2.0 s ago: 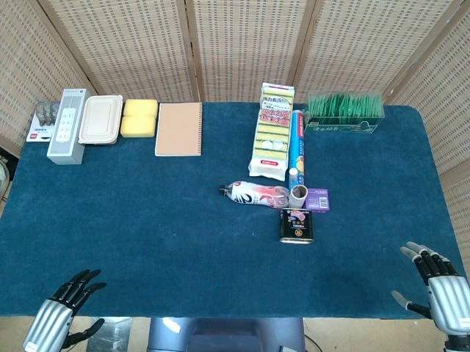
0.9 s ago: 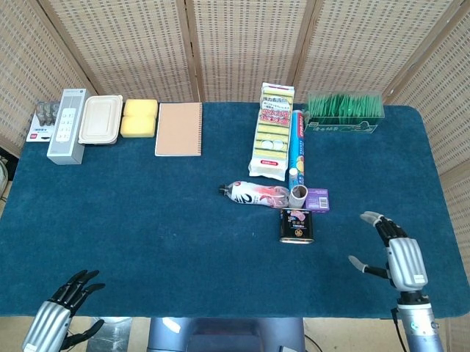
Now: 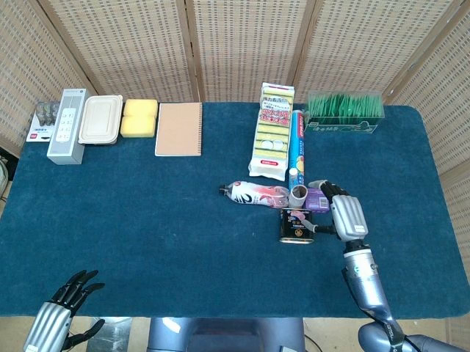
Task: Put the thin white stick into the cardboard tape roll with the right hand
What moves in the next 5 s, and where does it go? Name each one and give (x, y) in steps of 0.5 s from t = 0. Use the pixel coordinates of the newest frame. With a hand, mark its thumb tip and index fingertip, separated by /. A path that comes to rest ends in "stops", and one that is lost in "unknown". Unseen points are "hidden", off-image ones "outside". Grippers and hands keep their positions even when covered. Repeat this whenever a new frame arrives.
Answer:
right hand: (301, 221)/(308, 185) (295, 206)/(300, 175) (294, 204)/(300, 173) (293, 203)/(300, 175) (292, 203)/(300, 180) (292, 203)/(300, 182) (293, 203)/(302, 182) (294, 202)/(301, 186) (294, 201)/(299, 189) (293, 199)/(297, 192) (291, 199)/(295, 192)

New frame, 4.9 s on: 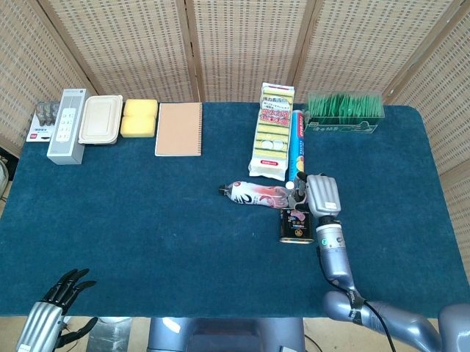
thin clear stick with white cap: (292, 194) (289, 192) (289, 191) (292, 191) (295, 190) (299, 192) (308, 187) (317, 184) (316, 184) (315, 190) (328, 204)
right hand: (292, 199)/(296, 193) (288, 198)/(292, 190) (289, 197)/(293, 188) (291, 195)/(295, 188) (293, 195)/(298, 187) (296, 196)/(301, 187) (303, 197)/(307, 187) (311, 190)/(316, 179) (309, 188)/(315, 178) (307, 194)/(313, 185) (320, 208)/(326, 198)

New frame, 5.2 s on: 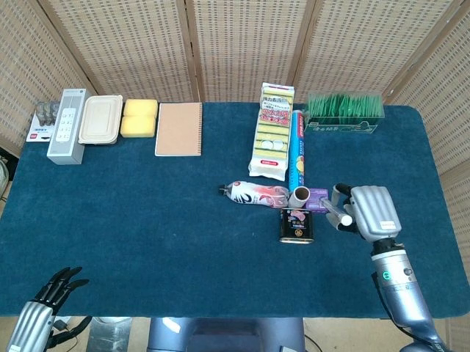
thin clear stick with white cap: (336, 212) (358, 191) (363, 204) (371, 210) (361, 219) (350, 220) (340, 208) (328, 200) (319, 196) (309, 196) (303, 196)
left hand: (91, 317)/(89, 281) (94, 319)/(93, 283) (97, 320)/(97, 285) (98, 321)/(99, 285) (100, 322)/(100, 286) (98, 321)/(98, 285) (97, 321)/(97, 285) (96, 320)/(96, 284) (95, 320)/(94, 284) stops
right hand: (328, 216)/(333, 205) (350, 195)/(358, 185) (355, 208)/(362, 198) (363, 213)/(369, 204) (353, 222)/(359, 213) (342, 223)/(348, 214) (331, 212)/(336, 202) (321, 204)/(325, 194) (313, 201)/(317, 191) (304, 201)/(307, 191) (298, 201)/(302, 191)

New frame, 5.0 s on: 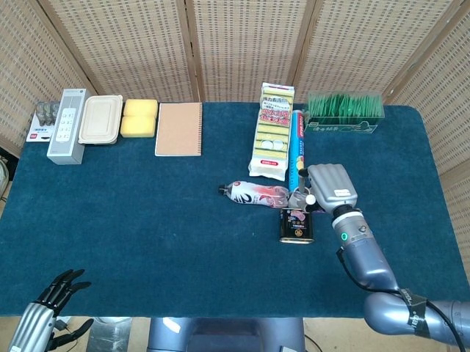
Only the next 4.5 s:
thin clear stick with white cap: (303, 197) (305, 192) (312, 192) (312, 195) (304, 196) (297, 196) (296, 192) (298, 187) (300, 183) (291, 183)
left hand: (93, 320)/(91, 284) (94, 319)/(93, 283) (96, 320)/(95, 284) (96, 320)/(95, 283) (95, 317)/(94, 281) (95, 313)/(94, 277) (97, 305)/(96, 269) (100, 300)/(99, 264) (101, 299)/(101, 263) (101, 303)/(102, 267)
right hand: (298, 202)/(302, 191) (299, 197)/(303, 187) (305, 197)/(309, 187) (305, 199)/(309, 189) (299, 201)/(302, 190) (295, 200)/(295, 188) (297, 198)/(294, 184) (301, 195)/(299, 180) (303, 191)/(307, 177) (314, 196)/(309, 169)

